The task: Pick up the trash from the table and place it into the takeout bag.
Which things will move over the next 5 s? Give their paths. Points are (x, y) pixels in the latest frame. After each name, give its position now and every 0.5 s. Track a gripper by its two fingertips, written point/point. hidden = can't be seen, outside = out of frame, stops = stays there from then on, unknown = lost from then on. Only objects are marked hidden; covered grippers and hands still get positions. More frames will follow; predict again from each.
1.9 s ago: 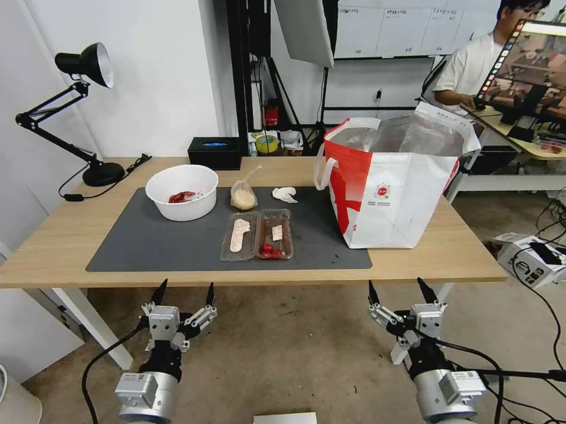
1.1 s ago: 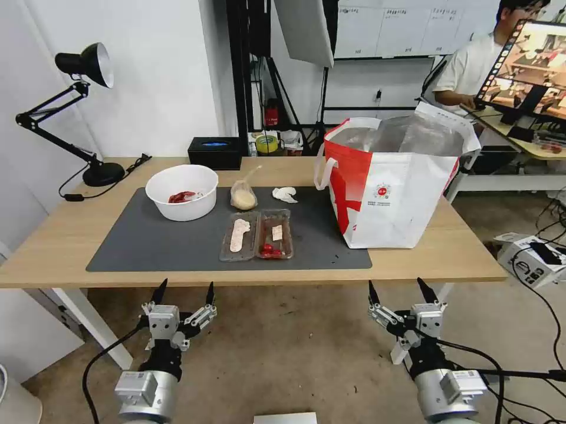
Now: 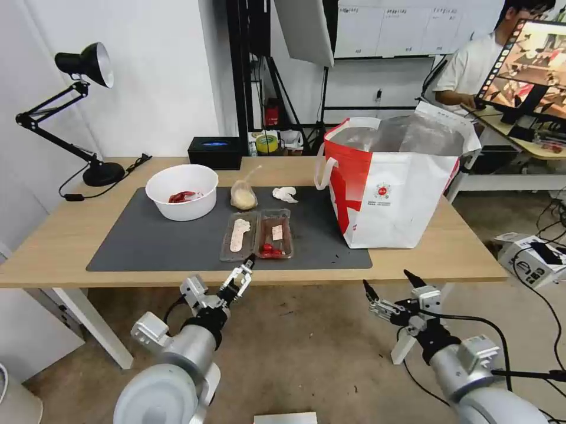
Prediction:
clear plastic clamshell container: (256, 235) (256, 235) (256, 235) (256, 235) (256, 235) (264, 231) (270, 231) (274, 231) stops
robot's left gripper: (233, 281)/(254, 255) (236, 270)/(253, 242) (248, 268)/(265, 241) (244, 265)/(261, 238) (243, 262)/(259, 235) (238, 239)/(251, 211) (245, 236)/(258, 208) (276, 229)/(300, 210) (289, 215)/(303, 228) (301, 225)/(302, 225) (284, 225)/(284, 225)
robot's right gripper: (406, 274)/(365, 283) (406, 274)/(365, 284) (410, 275)/(368, 284) (409, 277)/(367, 286) (410, 278)/(368, 287) (410, 279)/(368, 288) (411, 279)/(369, 288) (419, 280)/(374, 288) (411, 263)/(373, 264) (411, 263)/(374, 264) (403, 259)/(371, 254)

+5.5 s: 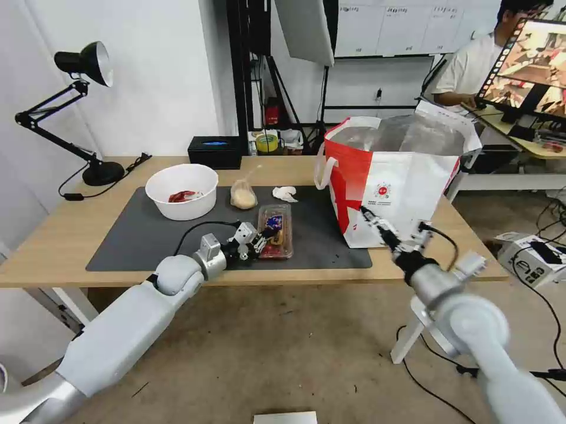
clear plastic clamshell container: (275, 231) (274, 231) (275, 231) (277, 232) (275, 231) (272, 225) (282, 189) (314, 158) (357, 141) (400, 124) hidden
robot's left gripper: (278, 231)/(278, 231) (276, 235)/(276, 235) (275, 234)/(275, 234) (272, 233)/(272, 234) (268, 234)/(269, 234) (256, 230)/(256, 230) (225, 222)/(225, 222) (216, 225)/(216, 225) (216, 229)/(231, 235) (207, 231)/(237, 242) (204, 229)/(235, 242)
robot's right gripper: (374, 228)/(357, 209) (325, 230)/(304, 212) (304, 228)/(281, 211) (291, 235)/(267, 218) (283, 237)/(265, 223) (273, 233)/(270, 230) (284, 198)/(284, 198) (362, 96)/(362, 96) (413, 110)/(413, 110) (408, 133)/(398, 121) (409, 134)/(391, 107)

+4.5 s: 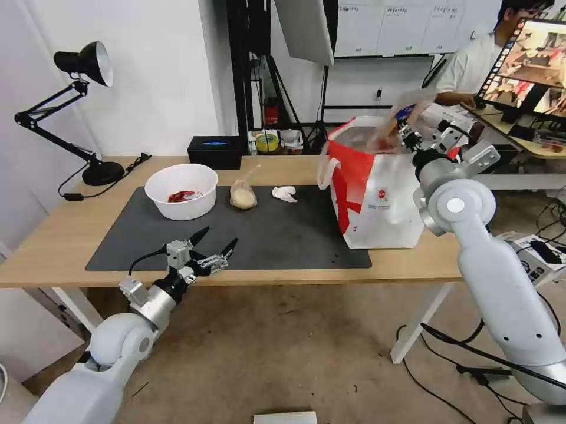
robot's left gripper: (207, 231)/(237, 242) (204, 229)/(235, 242) (176, 222)/(211, 234) (157, 240)/(194, 249) (159, 246)/(195, 255) (155, 245)/(192, 251) (147, 247)/(184, 251) (153, 246)/(189, 251) (158, 246)/(194, 252) stops
robot's right gripper: (408, 133)/(398, 121) (409, 134)/(391, 107) (379, 182)/(346, 189) (385, 241)/(350, 252) (371, 248)/(337, 258) (300, 205)/(267, 215) (294, 166)/(263, 169) (306, 181)/(277, 183) (304, 192)/(276, 196) (297, 197)/(279, 198) (287, 194)/(285, 194)

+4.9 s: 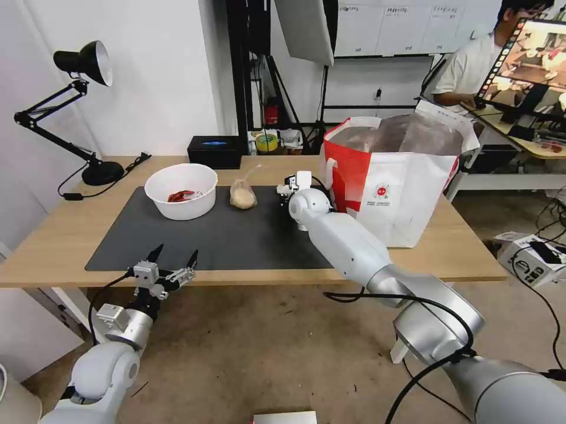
crumpled white tissue: (284, 190) (278, 177) (337, 118) (373, 83) hidden hidden hidden hidden hidden hidden hidden
robot's left gripper: (162, 246)/(198, 252) (159, 246)/(196, 250) (161, 247)/(198, 251) (167, 246)/(204, 252) (169, 247)/(206, 252) (171, 246)/(208, 251) (167, 243)/(205, 249) (162, 252)/(200, 257) (156, 261)/(194, 266) (153, 264)/(191, 269) (144, 264)/(183, 269)
robot's right gripper: (293, 196)/(286, 196) (277, 182)/(277, 182) (300, 116)/(300, 116) (386, 94)/(385, 94) (403, 123)/(380, 119) (424, 121)/(382, 124) (371, 127)/(333, 133) (371, 231)/(335, 243) (368, 257)/(333, 269) (359, 252)/(325, 263) (293, 192)/(263, 204)

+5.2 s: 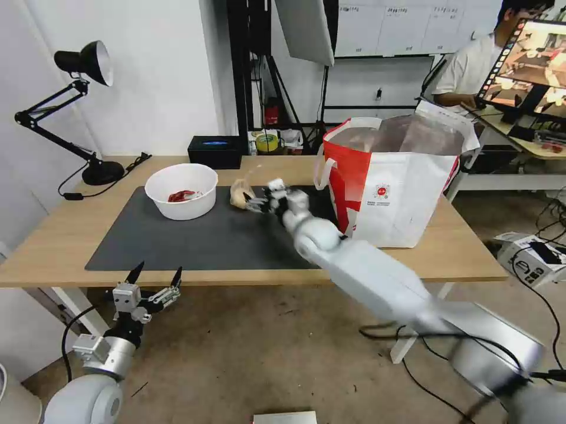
plastic-wrapped bun: (243, 194) (243, 194) (243, 194) (242, 194) (239, 194) (273, 168) (332, 123) (386, 106) (403, 117) hidden hidden
robot's left gripper: (141, 265)/(181, 269) (140, 266)/(180, 270) (142, 265)/(181, 268) (143, 266)/(182, 270) (144, 267)/(184, 270) (145, 266)/(184, 269) (150, 266)/(189, 270) (159, 267)/(198, 271) (160, 267)/(200, 272) (160, 268)/(199, 273) (140, 267)/(183, 270)
robot's right gripper: (271, 180)/(242, 193) (253, 182)/(226, 195) (252, 188)/(226, 202) (251, 195)/(232, 206) (245, 202)/(239, 205) (247, 182)/(245, 182) (318, 127)/(316, 128) (386, 117)/(384, 117) (411, 127)/(389, 127) (431, 126)/(387, 131) (388, 155)/(347, 162)

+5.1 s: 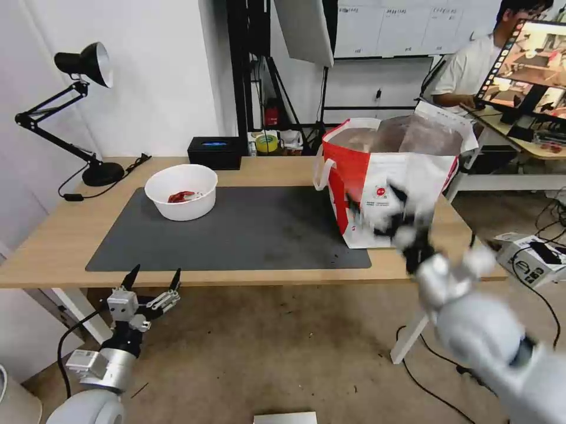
white plastic bowl with red food scraps: (182, 192) (182, 192) (182, 192) (182, 192) (182, 192) (182, 192) (181, 191) (225, 161) (280, 123) (336, 85) (362, 85)
robot's left gripper: (137, 268)/(180, 271) (142, 270)/(183, 272) (93, 223)/(138, 222) (122, 183)/(153, 175) (141, 185)/(172, 180) (142, 201)/(173, 192) (149, 207)/(163, 201) (169, 189)/(169, 189) (215, 110)/(215, 110) (296, 79)/(296, 79) (323, 80)/(323, 79)
robot's right gripper: (388, 189)/(347, 200) (390, 270)/(349, 281) stops

